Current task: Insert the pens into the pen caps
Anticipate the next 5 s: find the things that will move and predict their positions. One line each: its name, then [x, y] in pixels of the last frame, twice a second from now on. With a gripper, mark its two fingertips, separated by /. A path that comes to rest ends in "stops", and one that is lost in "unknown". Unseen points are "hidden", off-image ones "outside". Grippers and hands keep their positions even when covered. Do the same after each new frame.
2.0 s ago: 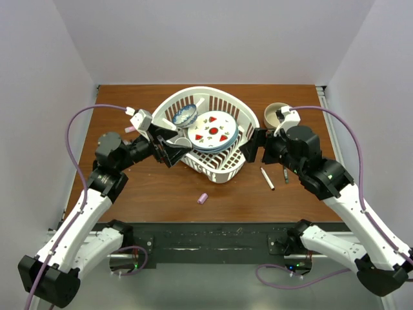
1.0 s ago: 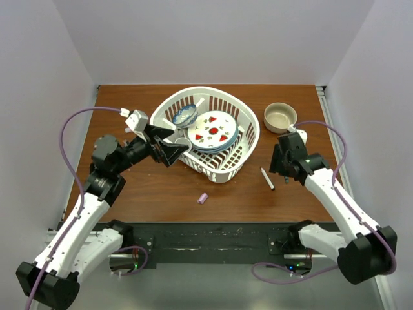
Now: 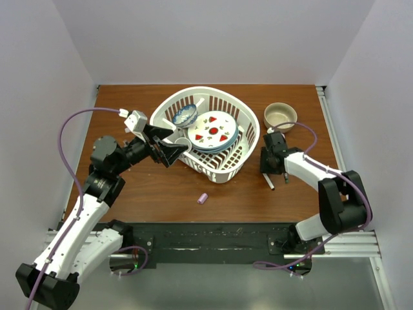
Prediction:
white marker pen: [267, 178] [267, 178] [268, 175] [266, 156] [254, 144] [252, 146] [241, 141] [220, 129] [202, 130] [197, 132] [196, 132]
robot's left gripper: [173, 131]/[187, 145] [172, 131]/[186, 145] [175, 133]/[188, 144] [205, 151]/[211, 160] [237, 146]/[240, 152] [252, 150]/[253, 154] [253, 152]/[253, 152] [225, 134]/[225, 135] [200, 142]/[200, 142] [197, 139]/[198, 139] [197, 139]/[198, 139]
robot's right gripper: [263, 171]/[270, 171] [263, 169]/[267, 170] [269, 165]/[270, 165] [268, 144]/[269, 144] [258, 128]/[259, 129] [256, 130]/[256, 131] [255, 131]/[259, 133] [280, 129]/[289, 134] [305, 154]/[310, 159] [300, 156]/[303, 159] [300, 156]/[304, 160]

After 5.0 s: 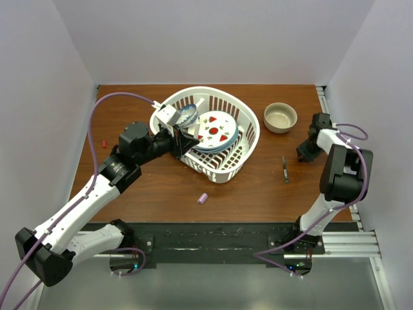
white marker pen: [196, 132] [195, 132] [194, 131] [201, 136] [220, 148] [240, 161] [246, 165] [249, 166] [250, 165] [252, 165] [254, 165]
black pen cap: [301, 160] [301, 160] [301, 160] [295, 155] [279, 145] [263, 134] [260, 137] [259, 141] [259, 145] [261, 147] [262, 149]
robot's left gripper: [197, 139]/[198, 139] [196, 139]/[196, 139] [195, 138]/[195, 138] [195, 138]/[195, 138] [219, 156]/[220, 156] [241, 169]/[241, 169] [249, 173]/[249, 173] [249, 175]/[249, 175] [250, 173]/[250, 173] [253, 171]/[254, 172] [255, 172]/[255, 172]
robot's right gripper: [300, 156]/[304, 160] [301, 157]/[304, 160] [303, 157]/[305, 160] [303, 158]/[304, 159] [288, 136]/[289, 137] [264, 129]/[265, 129] [262, 130]/[263, 130] [260, 135]/[261, 135] [260, 139]/[261, 139] [261, 144]/[262, 144] [263, 147]/[264, 146]

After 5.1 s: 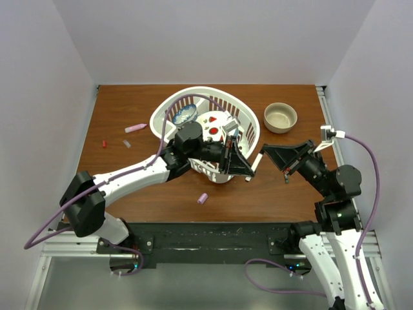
white marker pen: [255, 165] [249, 158] [242, 160] [240, 161] [241, 161] [241, 163] [241, 163] [244, 158] [245, 151] [235, 142] [223, 137]
black pen cap: [263, 150] [254, 142] [247, 144] [245, 144] [246, 145] [247, 147] [248, 147] [250, 144] [250, 137] [238, 128] [225, 124]
robot's left gripper: [255, 172]/[255, 172] [248, 164]/[248, 165] [240, 169]/[241, 169] [240, 168]/[240, 168] [241, 168]/[241, 169] [240, 170]/[240, 170] [241, 169]/[241, 170] [242, 164]/[242, 164] [244, 158]/[244, 159] [231, 140]/[231, 141] [224, 149]/[224, 150]
robot's right gripper: [262, 147]/[264, 146] [259, 147]/[264, 143] [253, 133]/[257, 130] [245, 138]/[249, 135] [245, 141]/[245, 140] [245, 147]/[245, 146] [245, 148]/[245, 148] [246, 146]/[247, 145] [247, 140]/[247, 139] [243, 139]/[247, 138] [233, 132]/[237, 130]

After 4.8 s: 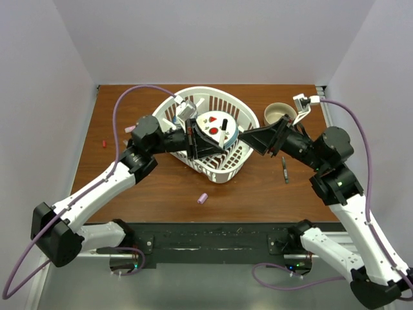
white marker pen: [223, 137] [224, 136] [233, 130] [261, 155] [268, 174] [267, 180] stops
black pen cap: [225, 125] [225, 124] [235, 114] hidden hidden hidden [267, 169] stops
green pen: [285, 169] [285, 169] [285, 169] [285, 169] [285, 169] [285, 169] [285, 169] [285, 169] [281, 164] [268, 149] [233, 144]
robot's left gripper: [224, 148]/[224, 149] [225, 149]/[225, 149] [223, 147]/[225, 157] [192, 133]/[209, 146] [154, 134]/[178, 141] [144, 134]/[169, 139] [143, 133]/[168, 138] [144, 133]/[170, 138] [149, 134]/[172, 140] [178, 129]/[196, 137] [204, 136]/[217, 140]
robot's right gripper: [239, 134]/[243, 132] [219, 139]/[222, 137] [223, 134]/[224, 134] [265, 144]/[266, 144] [268, 173]/[269, 174] [264, 178]/[268, 178] [271, 170]/[279, 171] [285, 171]/[292, 172] [286, 174]/[286, 174] [283, 161]/[283, 161] [231, 155]/[231, 154]

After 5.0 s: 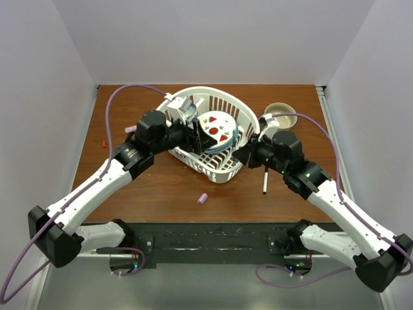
green pen: [234, 144] [220, 150] [214, 154] [215, 156] [219, 157] [234, 159] [258, 161] [269, 162] [270, 163] [271, 162] [275, 164]
robot's left gripper: [202, 135]/[216, 141] [212, 138]/[219, 141] [218, 143]/[219, 143] [220, 146]/[220, 146] [213, 145]/[222, 149] [154, 98]/[170, 98] [118, 118]/[125, 115] [128, 134]/[128, 134] [126, 140]/[126, 140] [121, 146]/[121, 146] [118, 150]/[122, 149]
robot's right gripper: [234, 153]/[234, 153] [215, 161]/[215, 161] [211, 162]/[214, 161] [209, 167]/[212, 166] [212, 166]/[212, 166] [226, 169]/[227, 169] [247, 171]/[248, 171] [258, 171]/[259, 171] [259, 173]/[259, 173] [260, 172]/[261, 172] [265, 173]/[265, 173]

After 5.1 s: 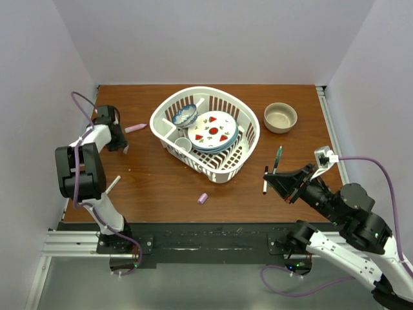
green pen: [276, 164] [276, 164] [276, 164] [277, 163] [267, 161] [221, 155] [192, 157] [178, 157] stops
clear pen cap: [126, 149] [125, 150] [126, 149] [126, 150] [129, 152] [157, 132] [170, 129] [176, 130] stops
robot's left gripper: [117, 149]/[123, 147] [123, 151]/[129, 149] [123, 148]/[127, 147] [125, 148]/[127, 148] [127, 150]/[129, 149] [154, 127]/[156, 126] [172, 117]/[172, 117] [173, 124]/[174, 124] stops
robot's right gripper: [265, 174]/[265, 174] [265, 174]/[265, 174] [266, 174]/[266, 174] [266, 173]/[266, 173] [259, 171]/[259, 171] [218, 165]/[219, 165] [181, 175]/[182, 174] [174, 167]/[174, 166] stops

